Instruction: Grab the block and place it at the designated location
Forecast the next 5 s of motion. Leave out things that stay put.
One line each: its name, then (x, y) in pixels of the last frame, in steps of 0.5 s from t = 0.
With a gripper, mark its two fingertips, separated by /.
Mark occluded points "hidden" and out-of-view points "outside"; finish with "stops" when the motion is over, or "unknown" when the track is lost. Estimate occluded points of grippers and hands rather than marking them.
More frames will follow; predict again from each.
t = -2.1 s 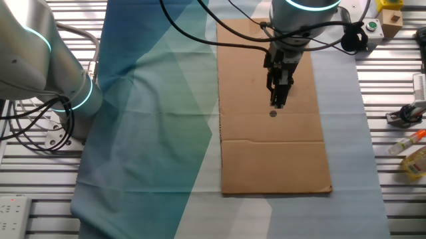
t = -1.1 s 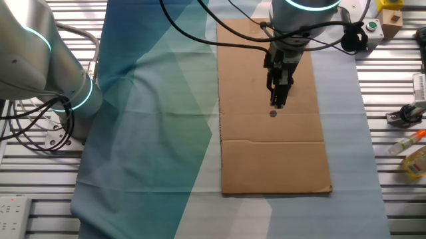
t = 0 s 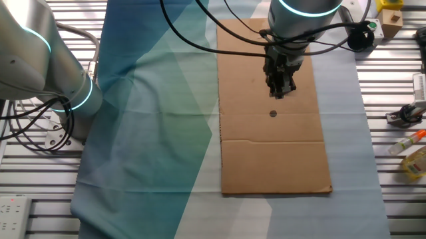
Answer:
gripper: (269, 81)/(273, 94) (271, 88)/(271, 88) (271, 88)/(271, 88) (271, 88)/(271, 88) (271, 88)/(271, 88) (271, 88)/(271, 88) (272, 85)/(272, 85) (284, 74)/(284, 74) (296, 55)/(296, 55) (294, 54)/(294, 54) (293, 59)/(293, 59)

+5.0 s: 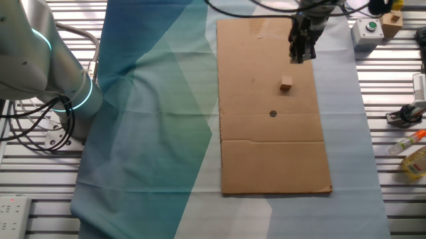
gripper: (293, 59)/(293, 59) (292, 59)/(294, 69) (290, 64)/(293, 82) (288, 70)/(290, 87) (287, 72)/(289, 89) (286, 74)/(288, 91) (285, 75)/(288, 91) (285, 77)/(287, 91) (285, 79)/(286, 90) stops

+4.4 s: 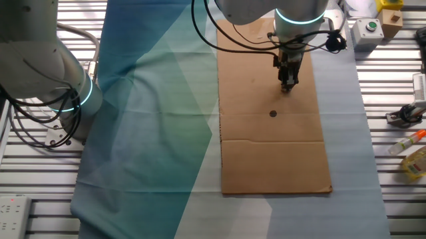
small wooden block: (286, 84) (287, 84) (288, 84) (288, 85) (288, 96) (287, 101) (290, 104) (284, 107) (280, 108) (277, 110) (275, 111)
gripper: (285, 80)/(286, 89) (286, 80)/(287, 87) (287, 81)/(288, 88) (286, 82)/(287, 90) (286, 91)/(288, 98) (284, 96)/(286, 104) (290, 99)/(292, 107) (277, 103)/(279, 111) (275, 106)/(277, 114) stops

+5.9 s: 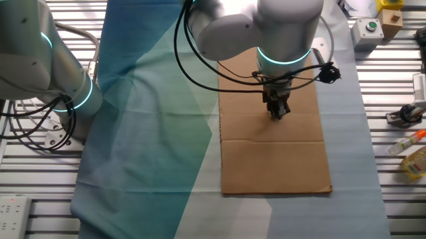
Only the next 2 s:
gripper: (272, 108)/(275, 115) (271, 106)/(276, 117) (274, 105)/(278, 116) (277, 97)/(281, 108) (278, 75)/(278, 75)

